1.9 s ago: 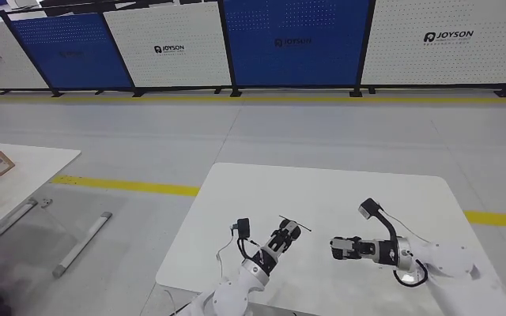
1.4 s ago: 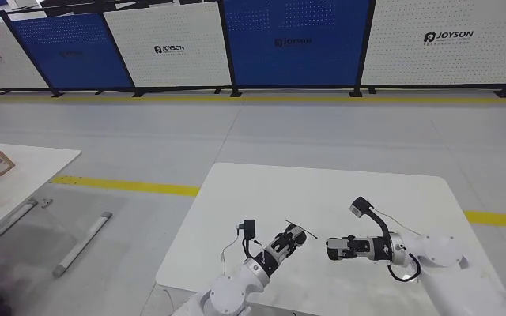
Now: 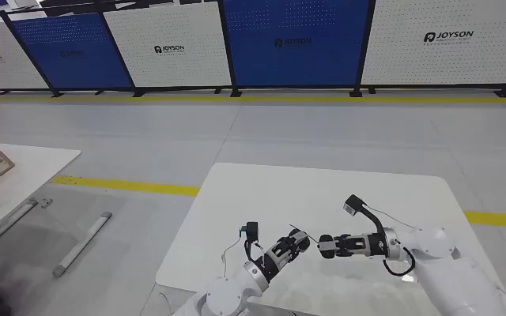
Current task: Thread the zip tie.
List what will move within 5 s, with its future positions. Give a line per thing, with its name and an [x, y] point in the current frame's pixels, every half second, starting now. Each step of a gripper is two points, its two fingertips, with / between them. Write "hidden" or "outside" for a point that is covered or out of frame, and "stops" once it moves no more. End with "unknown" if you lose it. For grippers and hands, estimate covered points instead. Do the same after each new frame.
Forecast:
black zip tie: [304, 234] [304, 234] [305, 234] [305, 235] [305, 235] [304, 234] [298, 231] [291, 225] [287, 218] [285, 220] [283, 227]
robot's left gripper: [305, 231]/[306, 231] [302, 241]/[306, 223] [301, 244]/[307, 223] [306, 241]/[310, 227] [311, 238]/[311, 238] [309, 235]/[309, 235] [299, 226]/[299, 226] [297, 228]/[297, 227] [288, 211]/[288, 211] [288, 219]/[288, 219] [288, 227]/[288, 227]
robot's right gripper: [317, 247]/[317, 247] [317, 247]/[317, 247] [315, 249]/[315, 249] [315, 249]/[315, 249] [315, 249]/[315, 249] [312, 250]/[313, 250] [336, 236]/[330, 244] [342, 236]/[333, 244] stops

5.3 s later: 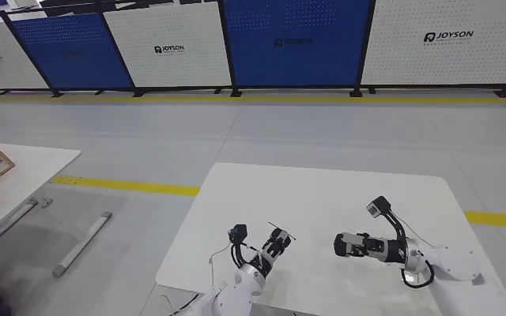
black zip tie: [281, 231] [283, 230] [283, 212] [286, 219] [289, 227] stops
robot's left gripper: [286, 230]/[286, 230] [287, 230]/[287, 229] [287, 211]/[287, 210] [288, 215]/[288, 215] [293, 226]/[293, 226] stops
robot's right gripper: [342, 236]/[333, 244] [342, 236]/[333, 244] [342, 236]/[333, 244] [342, 236]/[333, 244] [342, 236]/[333, 244] [347, 238]/[342, 243] [363, 248]/[370, 249] [390, 242]/[396, 249] [403, 237]/[420, 250] [400, 246]/[435, 260] [400, 248]/[438, 261]

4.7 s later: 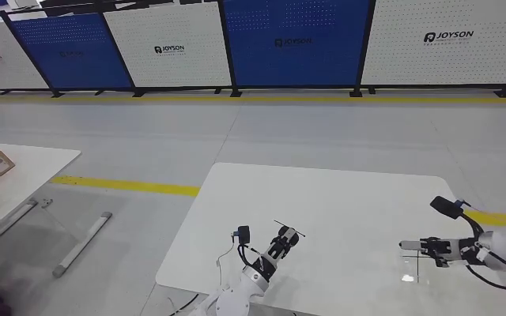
black zip tie: [418, 265] [418, 265] [418, 265] [418, 265] [418, 265] [418, 265] [418, 265] [418, 262] [429, 250] [423, 243] [417, 240]
robot's right gripper: [400, 245]/[434, 257] [399, 251]/[442, 268] [399, 250]/[442, 265] [410, 258]/[432, 266] [412, 262]/[431, 269] [411, 263]/[425, 268] [410, 264]/[419, 267] [414, 263]/[415, 264] [425, 250]/[426, 250] [420, 248]/[421, 249] [411, 235]/[412, 235]

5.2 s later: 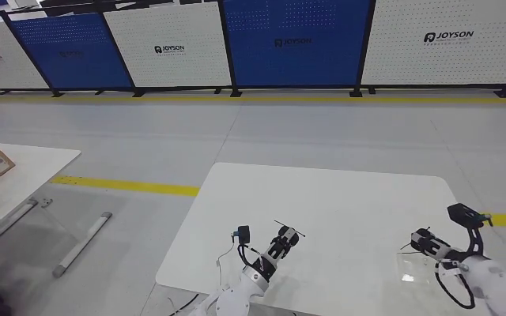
black zip tie: [415, 239] [395, 235] [377, 240] [368, 245] [361, 249] [361, 249] [361, 249] [357, 246] [347, 249] [344, 248] [338, 242]
robot's left gripper: [294, 227]/[294, 227] [294, 227]/[294, 227] [294, 227]/[294, 227] [294, 227]/[294, 227] [295, 225]/[296, 225] [303, 232]/[303, 232] stops
robot's right gripper: [411, 235]/[412, 235] [390, 231]/[390, 231] [374, 234]/[374, 234] [361, 241]/[361, 241] [358, 241]/[358, 241] [358, 241]/[358, 241] [358, 241]/[358, 241] [353, 239]/[353, 239] [343, 242]/[343, 243] [336, 244]/[336, 245] [337, 235]/[337, 235]

